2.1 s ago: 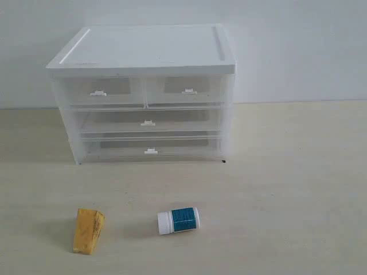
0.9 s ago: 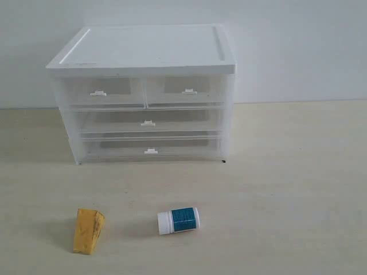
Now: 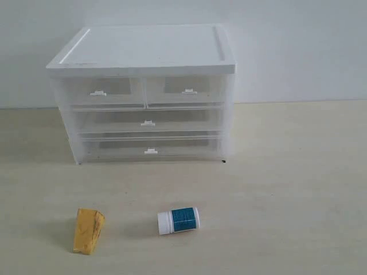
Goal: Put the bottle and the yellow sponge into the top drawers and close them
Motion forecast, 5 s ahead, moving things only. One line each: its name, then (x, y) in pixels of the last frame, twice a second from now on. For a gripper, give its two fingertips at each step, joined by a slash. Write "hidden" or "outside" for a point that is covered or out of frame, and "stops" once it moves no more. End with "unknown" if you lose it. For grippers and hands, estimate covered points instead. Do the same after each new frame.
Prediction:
robot's left gripper: outside (61, 105)/(62, 103) (90, 100)/(91, 98) (95, 111)/(95, 109) (102, 101)/(102, 99) (86, 107)/(99, 99) (84, 88)/(112, 89) (90, 91)/(117, 91) stops

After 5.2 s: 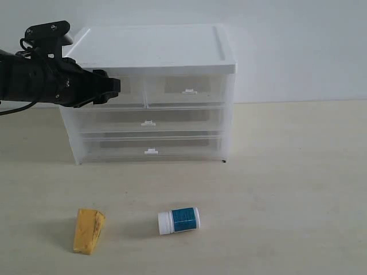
robot's right gripper: outside outside (229, 97)/(230, 100) (202, 88)/(204, 96) (191, 81)/(195, 101) (186, 88)/(190, 107) (184, 77)/(189, 95) (188, 91)/(188, 92) (182, 96)/(182, 97) (176, 107)/(177, 107) (185, 90)/(186, 102)

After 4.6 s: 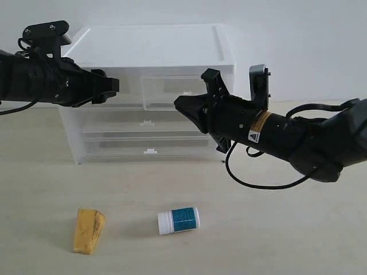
small clear plastic drawer: (183, 92) (183, 92) (183, 92) (183, 92) (183, 91) (184, 90) (183, 90) (187, 96) (189, 100) stops
robot's right gripper: (176, 101)/(176, 101) (186, 84)/(187, 107) (194, 83)/(195, 103) (188, 79)/(190, 101) (183, 87)/(186, 108) (185, 90)/(185, 92) (179, 92)/(179, 92) (184, 103)/(184, 104) (181, 104)/(181, 104) (181, 121)/(181, 121) (186, 109)/(188, 125)

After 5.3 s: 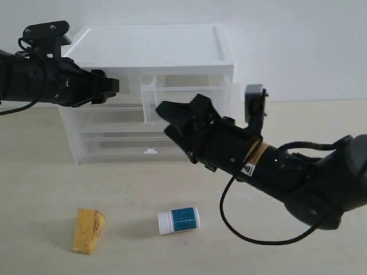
small clear plastic drawer: (189, 100) (189, 100) (189, 100) (189, 101) (188, 102) (186, 103) (188, 105) (191, 108) stops
robot's right gripper: (156, 107)/(165, 127) (162, 89)/(187, 78) (172, 83)/(193, 64) (182, 104)/(198, 81) (190, 102)/(196, 90) (187, 95)/(192, 86) (194, 105)/(198, 96) (171, 68)/(195, 45) (153, 208)/(169, 177) (170, 229)/(179, 203) (172, 231)/(179, 205)

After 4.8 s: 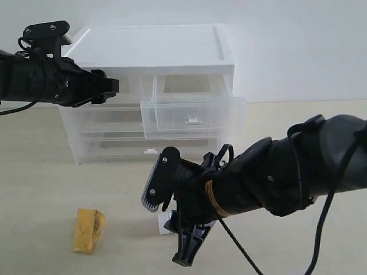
white bottle with teal label: (179, 221) (178, 220) (174, 219) (158, 149) (150, 89) (178, 68) (184, 92) (187, 109) (187, 109) (187, 109) (187, 106)
robot's right gripper: (169, 228)/(177, 202) (180, 236)/(185, 210) (174, 232)/(179, 212) (156, 199)/(164, 179) (138, 80)/(154, 61) (173, 76)/(188, 64) (177, 85)/(198, 70) (157, 39)/(184, 36) (178, 104)/(204, 103) (183, 119)/(208, 117) (182, 122)/(207, 119)

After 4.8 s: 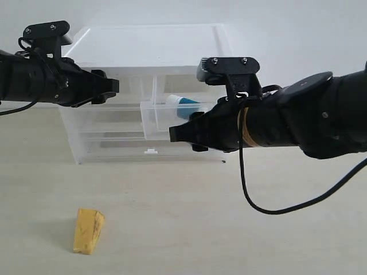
white bottle with teal label: (187, 109) (186, 101) (185, 93) hidden (186, 86) hidden hidden hidden hidden hidden hidden
small clear plastic drawer: (192, 110) (190, 104) (188, 98) (185, 90) stops
robot's left gripper: (88, 90)/(115, 90) (88, 90)/(115, 90) (88, 90)/(115, 90) (88, 90)/(115, 90) (88, 90)/(115, 90) (94, 92)/(120, 93) (92, 85)/(119, 88) (82, 92)/(98, 75) (103, 121)/(106, 100) (101, 105)/(104, 85) (101, 98)/(102, 94)
robot's right gripper: (184, 135)/(209, 131) (175, 102)/(201, 100) (173, 111)/(197, 108) (170, 73)/(195, 70) (165, 52)/(192, 51) (174, 91)/(199, 88) (170, 88)/(194, 84) stops

